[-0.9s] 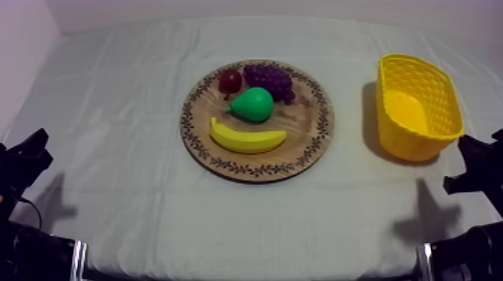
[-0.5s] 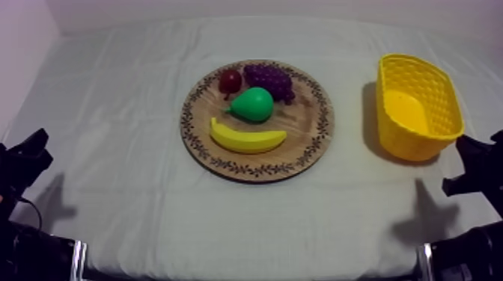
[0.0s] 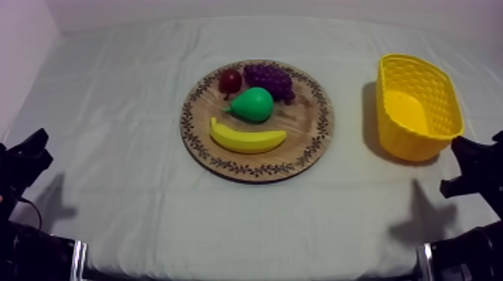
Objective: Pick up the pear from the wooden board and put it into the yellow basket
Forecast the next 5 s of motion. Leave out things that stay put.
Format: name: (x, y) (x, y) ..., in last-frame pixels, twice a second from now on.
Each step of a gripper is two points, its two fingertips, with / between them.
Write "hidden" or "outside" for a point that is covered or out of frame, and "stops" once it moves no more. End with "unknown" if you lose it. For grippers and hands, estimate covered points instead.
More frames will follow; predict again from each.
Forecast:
green toy pear: (252, 104) (252, 104) (252, 104) (252, 104) (252, 104) (252, 104) (252, 104) (252, 104) (251, 106) (259, 95) (325, 75)
robot's right gripper: (448, 139)/(448, 139) (465, 94)/(465, 94) (462, 9)/(462, 9) outside (314, 26)/(314, 25) (275, 68)/(300, 34) (250, 95)/(273, 61) (242, 124)/(263, 92) (242, 128)/(259, 101) (256, 115)/(270, 93) (308, 27)/(330, 9)

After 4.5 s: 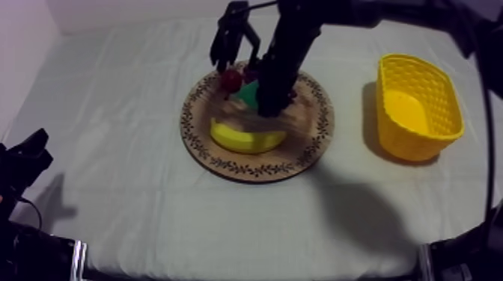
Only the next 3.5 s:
green toy pear: (259, 95) (325, 75) (391, 55) (443, 49) (434, 89) (416, 99) (412, 101) (412, 101)
robot's right gripper: (256, 115)/(270, 93) (308, 27)/(330, 9) outside (419, 57)/(443, 58) (418, 75)/(451, 78) (439, 60)/(470, 65) (483, 75)/(490, 76) (458, 132)/(458, 132)

